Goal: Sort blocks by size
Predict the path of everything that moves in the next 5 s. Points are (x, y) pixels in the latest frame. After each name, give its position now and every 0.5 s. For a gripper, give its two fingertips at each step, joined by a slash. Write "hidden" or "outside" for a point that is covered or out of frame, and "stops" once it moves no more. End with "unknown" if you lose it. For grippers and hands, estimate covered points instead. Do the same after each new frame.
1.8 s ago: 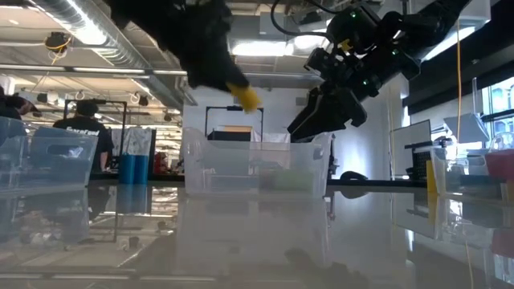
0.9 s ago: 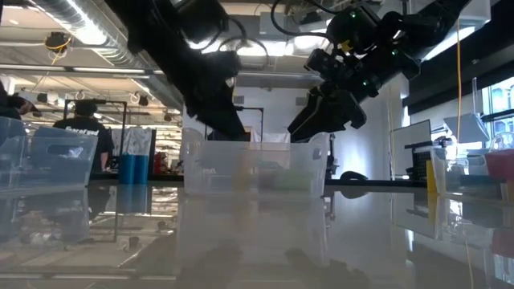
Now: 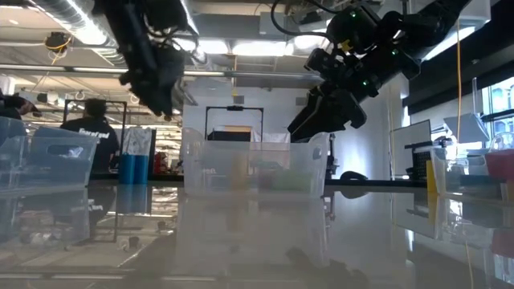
blue cylinder block: (141, 169) (141, 169) (141, 169) (141, 169) (152, 166) (199, 125) (224, 99) (226, 115) (222, 165) (222, 169) (218, 169)
robot's left gripper: (162, 115)/(171, 117) (140, 136)/(151, 139) (139, 154)/(150, 155) (139, 162)/(148, 163) (151, 159)/(158, 159) (203, 124)/(207, 117) (226, 90)/(227, 81) (229, 100)/(229, 95) (225, 152)/(225, 152) (226, 159)/(226, 160) (227, 137)/(226, 136)

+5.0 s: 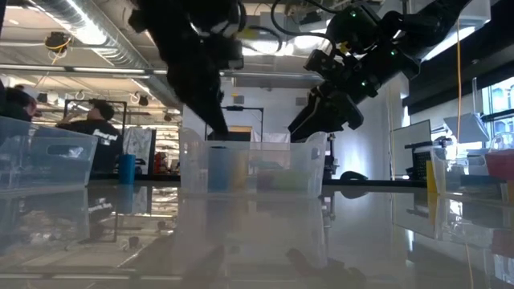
blue cylinder block: (127, 169) (127, 169) (127, 169) (127, 169) (127, 169) (127, 169) (135, 165) (180, 123) (231, 81) (259, 97) (267, 133)
robot's left gripper: (227, 137)/(226, 136) (200, 97)/(202, 95) (157, 117)/(163, 120) (129, 139)/(139, 143) (125, 158)/(136, 161) (127, 165)/(134, 167) (129, 165)/(136, 166) (182, 118)/(187, 115) (233, 73)/(236, 66) (268, 83)/(271, 76) (267, 138)/(269, 136)

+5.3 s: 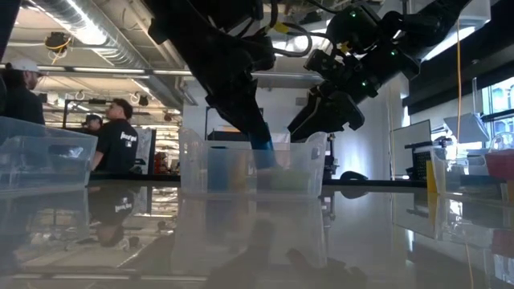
blue cylinder block: (262, 147) (270, 160) (277, 172) (284, 182) stops
yellow cylinder block: (434, 177) (434, 177) (434, 177) (434, 177) (434, 177) (435, 177) (436, 177) (436, 177) (422, 168) (366, 148) (306, 110)
robot's left gripper: (265, 142)/(268, 141) (263, 137)/(266, 134) (222, 108)/(221, 104) (202, 126)/(202, 123) (206, 125)/(206, 122) (206, 125)/(205, 122) (209, 123)/(209, 120) (210, 122)/(210, 118) stops
robot's right gripper: (291, 139)/(288, 131) (291, 139)/(288, 131) (305, 106)/(302, 99) (362, 104)/(364, 98) (402, 132)/(407, 129) (428, 158)/(430, 154) (441, 178)/(443, 174) (439, 182)/(440, 179) (430, 176)/(429, 174) (364, 152)/(364, 153) (303, 108)/(299, 113)

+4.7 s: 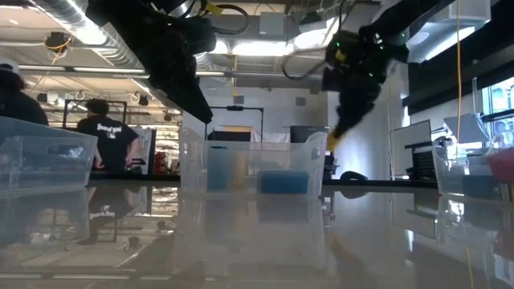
blue cylinder block: (218, 169) (218, 169) (212, 169) (207, 169) stops
yellow cylinder block: (336, 137) (287, 92) (264, 132) (242, 172) (238, 180) stops
robot's left gripper: (211, 121)/(211, 118) (214, 119)/(215, 115) (222, 113)/(224, 107) (220, 113)/(223, 107) (162, 71)/(153, 53) (42, 46)/outside outside outside outside outside (86, 127)/(74, 117)
robot's right gripper: (335, 138)/(334, 141) (287, 92)/(281, 97) (257, 136)/(252, 135) (256, 143)/(253, 142) (257, 144)/(253, 142) (257, 145)/(253, 142) (258, 146)/(254, 142) (258, 146)/(254, 142) (258, 147)/(254, 142) (278, 133)/(271, 131) (333, 127)/(318, 125)

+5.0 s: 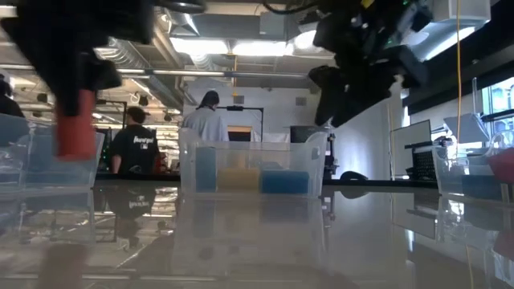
red cylinder block: (76, 125) (214, 67) (222, 105) (217, 139) (211, 174) (210, 181) stops
robot's left gripper: (86, 127)/(74, 117) (219, 67)/(215, 55) (227, 105)/(228, 100) (223, 115)/(228, 108) (180, 80)/(178, 63) (31, 40)/outside outside outside outside outside outside
robot's right gripper: (333, 127)/(318, 125) (378, 153)/(357, 149) (366, 151)/(349, 144) (359, 147)/(343, 140) (354, 145)/(339, 138) (343, 137)/(329, 130) (338, 134)/(325, 127) stops

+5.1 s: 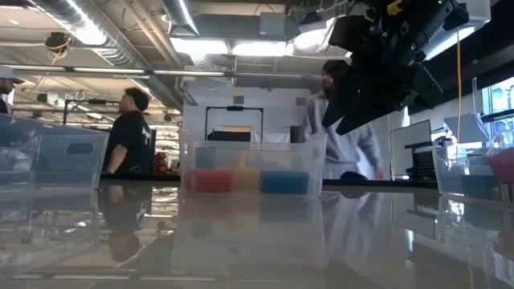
red cylinder block: hidden hidden hidden hidden hidden hidden (86, 35) (189, 74) (246, 130) (237, 181) (236, 181)
robot's left gripper: outside outside outside outside outside outside (88, 45)/(78, 30) (221, 67)/(222, 62) (257, 130)/(261, 129) (256, 135)/(262, 135) (266, 127)/(273, 126)
robot's right gripper: (337, 134)/(324, 127) (337, 134)/(324, 127) (337, 134)/(324, 127) (334, 131)/(321, 124) (334, 132)/(321, 124) (346, 121)/(330, 116) (367, 93)/(348, 94) (430, 86)/(404, 93) outside/(495, 94) outside outside

